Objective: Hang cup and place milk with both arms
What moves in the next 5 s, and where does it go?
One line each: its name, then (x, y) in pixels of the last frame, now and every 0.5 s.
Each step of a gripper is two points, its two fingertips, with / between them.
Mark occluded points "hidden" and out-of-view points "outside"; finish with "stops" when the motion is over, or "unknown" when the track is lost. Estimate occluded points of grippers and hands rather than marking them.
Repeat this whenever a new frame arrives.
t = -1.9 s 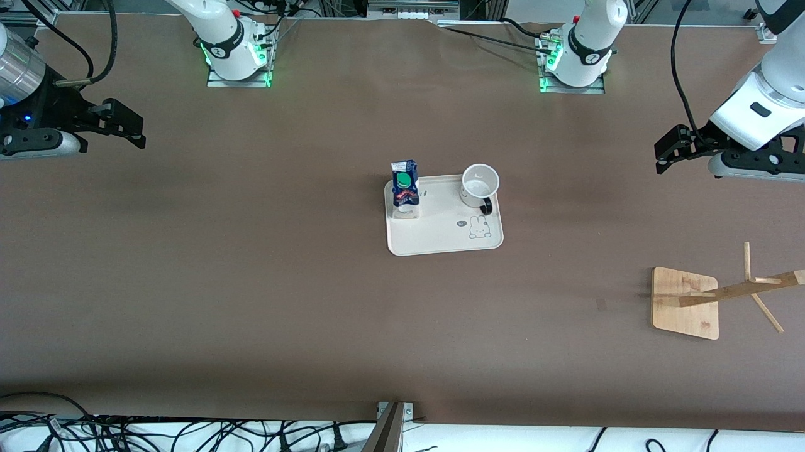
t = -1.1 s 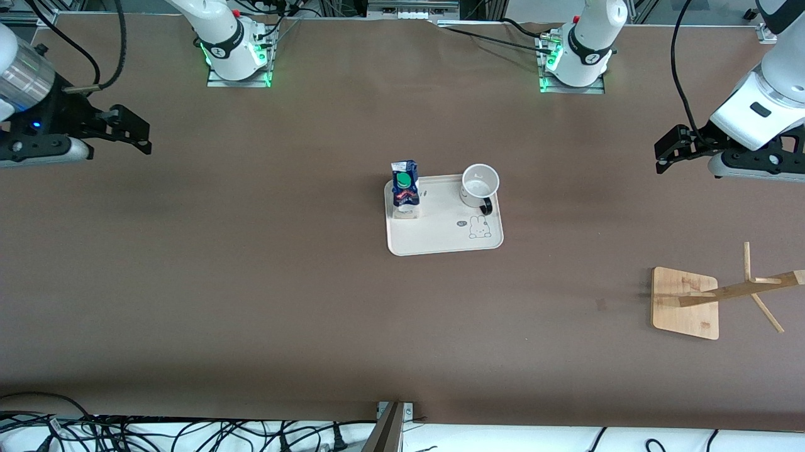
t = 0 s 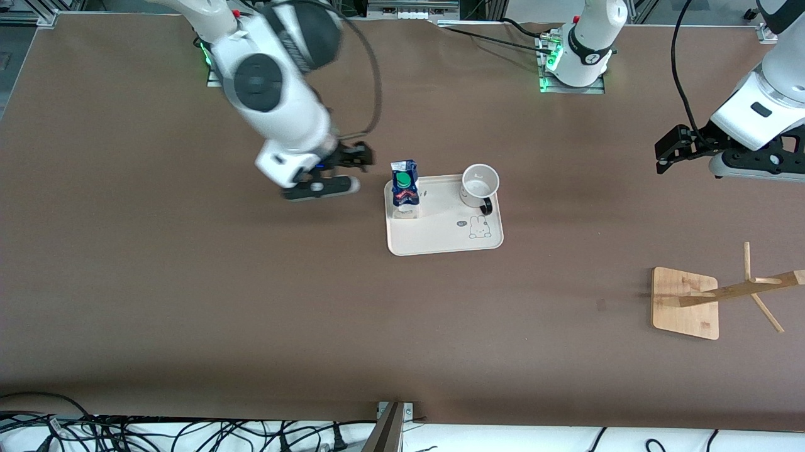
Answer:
blue and white milk carton: (405, 188) (405, 188) (405, 188) (405, 188) (401, 187) (359, 209) (282, 229) (214, 223) (208, 221) stops
robot's left gripper: (659, 170)/(712, 175) (659, 170)/(712, 175) (659, 170)/(712, 175) (659, 170)/(712, 175) (655, 166)/(708, 171) (639, 172)/(688, 177) (595, 200)/(639, 203) (514, 189)/(557, 190) (456, 175)/(493, 168) (443, 178)/(476, 168) (447, 189)/(470, 181)
robot's right gripper: (319, 175)/(360, 169) (381, 180)/(419, 176) (388, 180)/(419, 177) (395, 182)/(413, 180) (396, 178)/(413, 176) (359, 191)/(378, 189) (254, 220)/(274, 218) (200, 212)/(219, 210) (192, 213)/(211, 210) (189, 214)/(216, 210) (171, 218)/(210, 213)

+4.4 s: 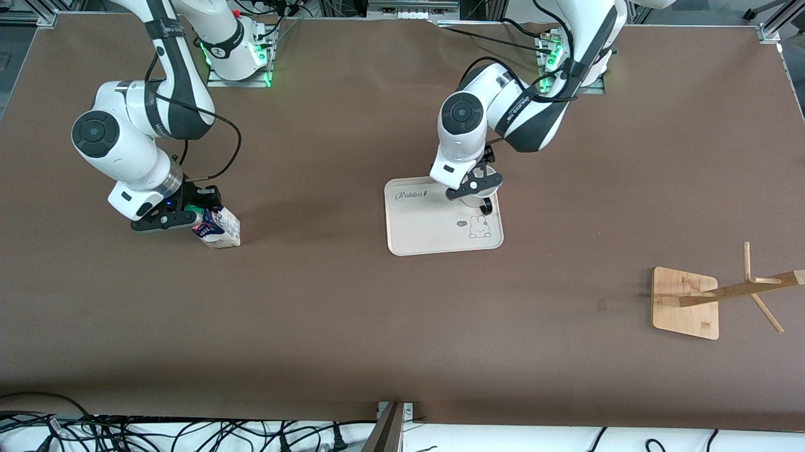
white smiley cup with black handle: (479, 187) (479, 187) (479, 187) (494, 193) (556, 218) (631, 242) (688, 251) (723, 257) (729, 260) (733, 260) (750, 300)
robot's left gripper: (446, 177)/(479, 166) (445, 188)/(472, 178) (456, 189)/(460, 188) (464, 201)/(465, 200) (529, 218)/(531, 217) (627, 247)/(629, 247) (686, 251)/(689, 250) (708, 250)/(710, 250) (707, 250)/(710, 251) (717, 253)/(719, 253) (711, 251)/(728, 252)
robot's right gripper: (190, 213)/(214, 210) (176, 218)/(214, 213) (142, 204)/(184, 198) (116, 181)/(163, 174) (104, 173)/(151, 167) (103, 170)/(151, 163) (97, 166)/(144, 158) (98, 158)/(145, 150) (93, 160)/(142, 152) (83, 159)/(133, 152) (84, 161)/(135, 153)

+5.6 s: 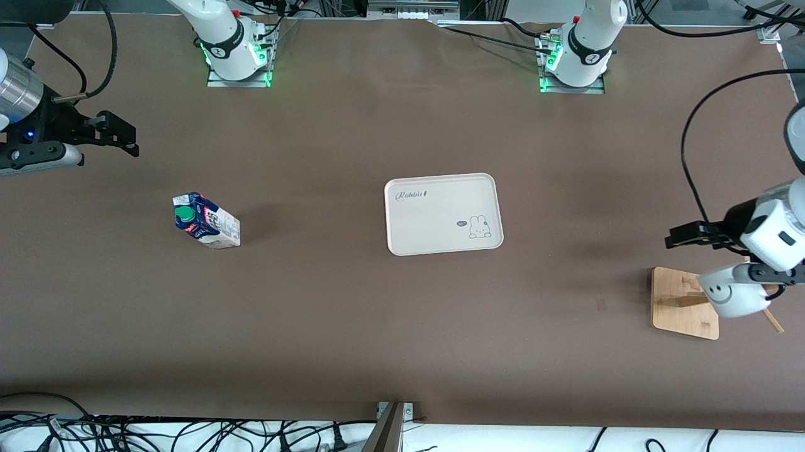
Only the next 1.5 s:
robot's left gripper: (667, 243)/(710, 244) (633, 217)/(680, 222) (623, 197)/(672, 205) (641, 190)/(690, 193)

